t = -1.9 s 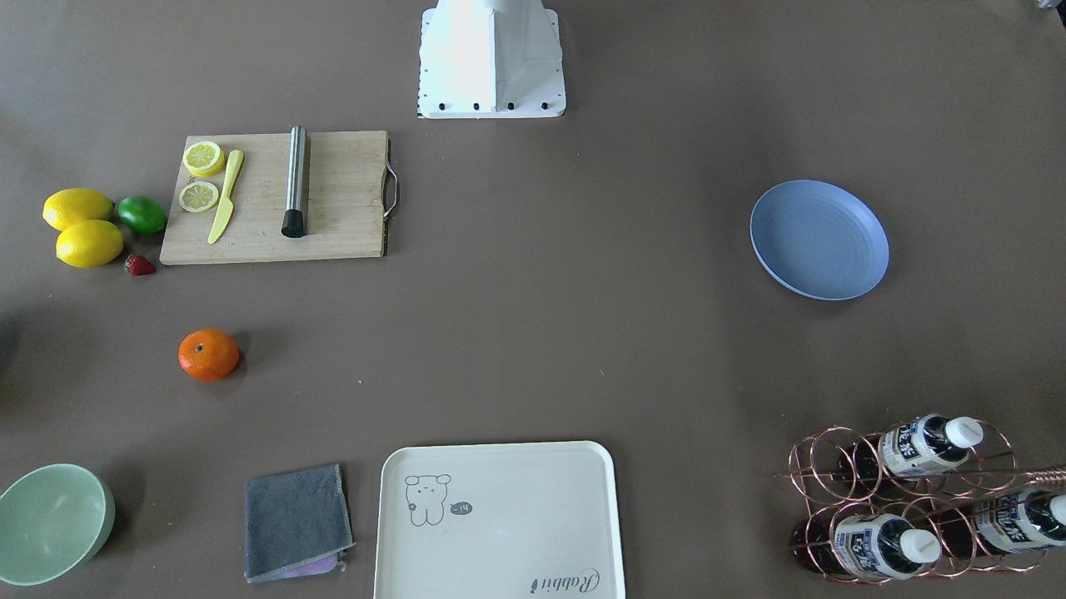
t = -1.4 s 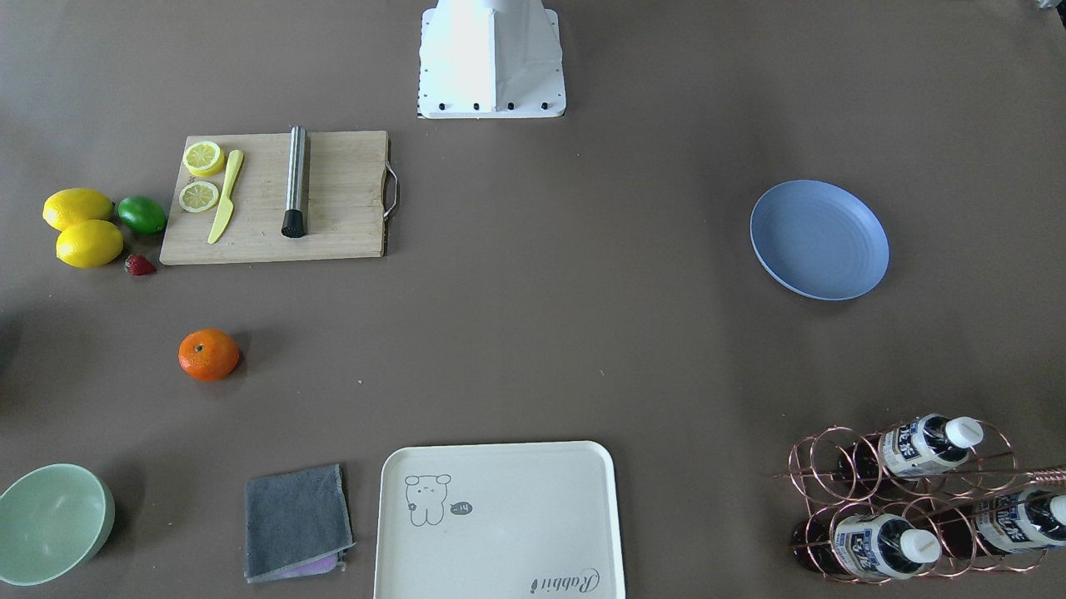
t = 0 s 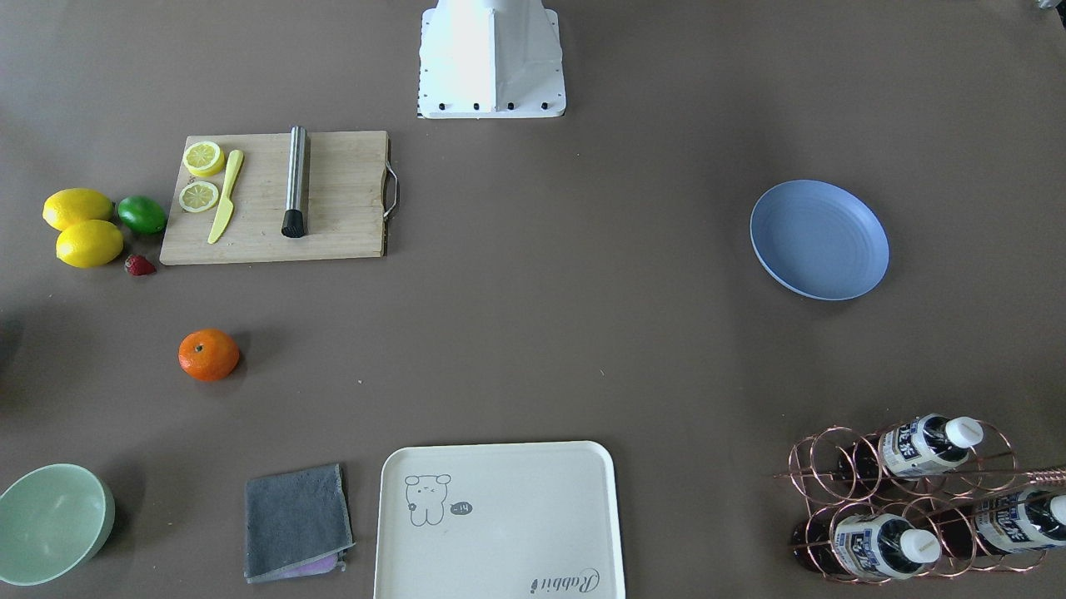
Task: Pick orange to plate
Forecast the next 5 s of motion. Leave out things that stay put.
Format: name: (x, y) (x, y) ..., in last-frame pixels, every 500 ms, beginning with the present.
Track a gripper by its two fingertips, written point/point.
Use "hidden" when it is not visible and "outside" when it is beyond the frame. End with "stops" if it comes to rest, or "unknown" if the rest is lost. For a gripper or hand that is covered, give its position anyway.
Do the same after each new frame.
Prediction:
blue plate: (820, 240) (820, 240) (820, 240) (820, 240) (820, 240) (811, 241) (796, 242) (781, 244) (707, 252) (588, 266) (480, 278)
robot's left gripper: outside outside outside/(1022, 229) (971, 254)/(923, 240) (924, 257)/(880, 244) (901, 255)/(861, 242) (878, 253)/(860, 247) (859, 251)/(856, 250) (770, 266)/(768, 265) (621, 286)/(618, 285) (546, 277)/(543, 276)
robot's right gripper: outside outside outside (102, 273)/(32, 275) (122, 274)/(52, 278) stops

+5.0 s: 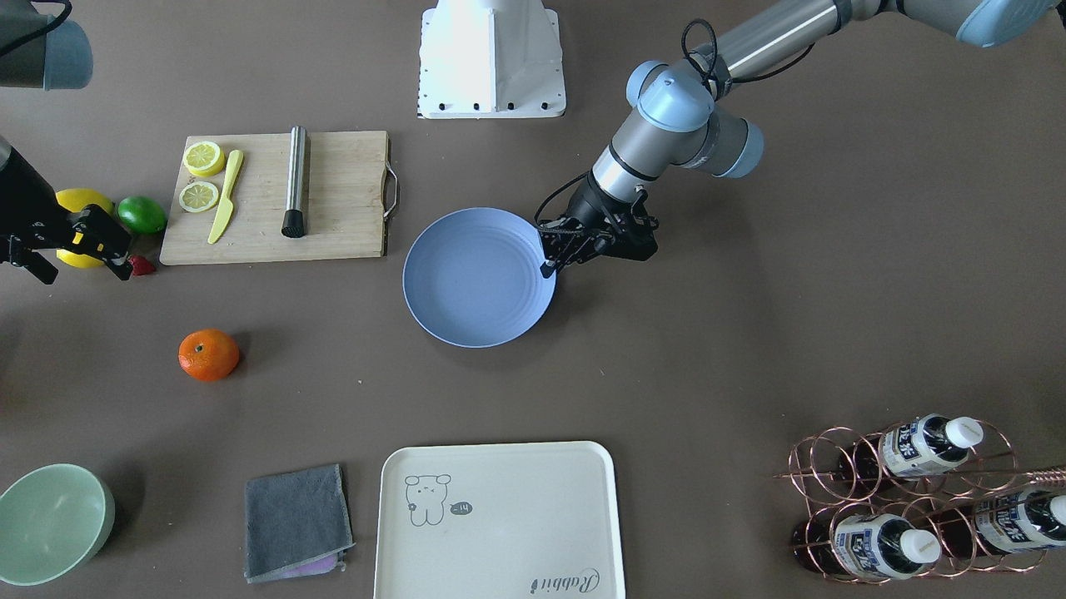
orange fruit: (208, 354) (208, 354) (208, 354) (208, 354) (208, 354) (208, 354) (208, 354) (208, 354) (208, 354) (241, 350) (286, 344)
robot's left gripper: (546, 276)/(543, 276) (566, 291)/(552, 290) (724, 302)/(678, 294) (960, 276)/(905, 256) outside outside stops
robot's right gripper: (126, 275)/(57, 278) (127, 275)/(57, 279) (127, 276)/(57, 280) (126, 276)/(56, 280) (125, 276)/(56, 280) (136, 291)/(68, 293) (198, 336)/(131, 337) (229, 359)/(165, 362) (244, 362)/(182, 365) (251, 359)/(192, 362) (264, 358)/(215, 361)

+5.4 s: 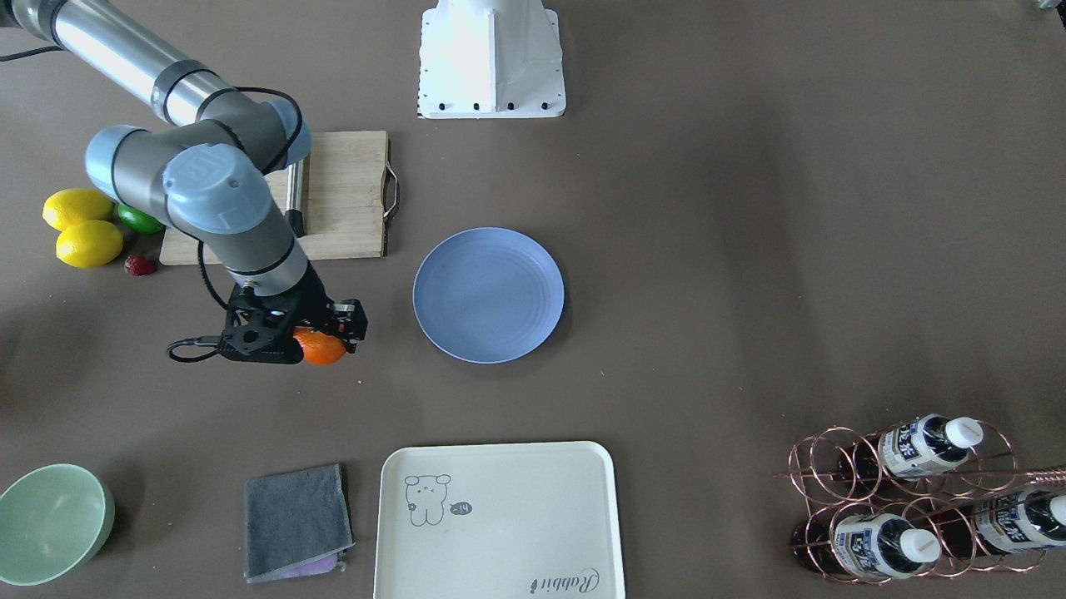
orange fruit: (320, 339) (388, 317) (456, 294) (489, 283) stops
robot's right gripper: (353, 347)/(304, 344) (471, 312)/(426, 300) (507, 300)/(464, 286) (516, 297)/(465, 283) (515, 298)/(455, 286) (346, 303)/(270, 297) (49, 295)/outside outside outside outside outside

